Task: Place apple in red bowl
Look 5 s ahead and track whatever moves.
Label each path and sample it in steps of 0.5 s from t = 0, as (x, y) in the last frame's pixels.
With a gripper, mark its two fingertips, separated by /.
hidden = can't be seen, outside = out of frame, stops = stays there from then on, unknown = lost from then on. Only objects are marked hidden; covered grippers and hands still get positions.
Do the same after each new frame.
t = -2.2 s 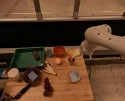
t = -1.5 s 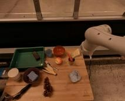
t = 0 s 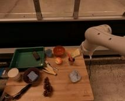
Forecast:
robot's right gripper: (73, 58)/(87, 55) (72, 56)/(86, 53) (61, 50)/(73, 46) (55, 50)/(67, 47) (53, 53)/(64, 49) (50, 61)/(61, 56) (51, 62)/(61, 57) (50, 62)/(60, 57) (53, 61)/(63, 57) (54, 62)/(63, 58) (53, 62)/(62, 59)

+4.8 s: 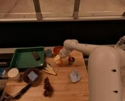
red-yellow apple: (59, 61) (58, 61) (58, 60) (58, 60) (58, 58) (59, 54) (59, 50) (59, 47) (61, 49) stops
robot's right gripper: (54, 62)/(63, 58) (52, 63)/(60, 59) (53, 63)/(57, 61) (56, 62)/(57, 62) (57, 59)/(57, 59) (57, 53)/(57, 53) (57, 48)/(58, 48) (58, 47)/(58, 47) (61, 48)/(62, 48) (60, 48)/(60, 48) (58, 48)/(59, 48)

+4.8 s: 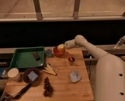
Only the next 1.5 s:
red-yellow apple: (61, 49) (60, 50) (60, 51) (60, 51)
robot's right gripper: (59, 48)/(60, 48) (57, 48)/(60, 48) (55, 48)/(62, 48) (55, 48)/(62, 48)

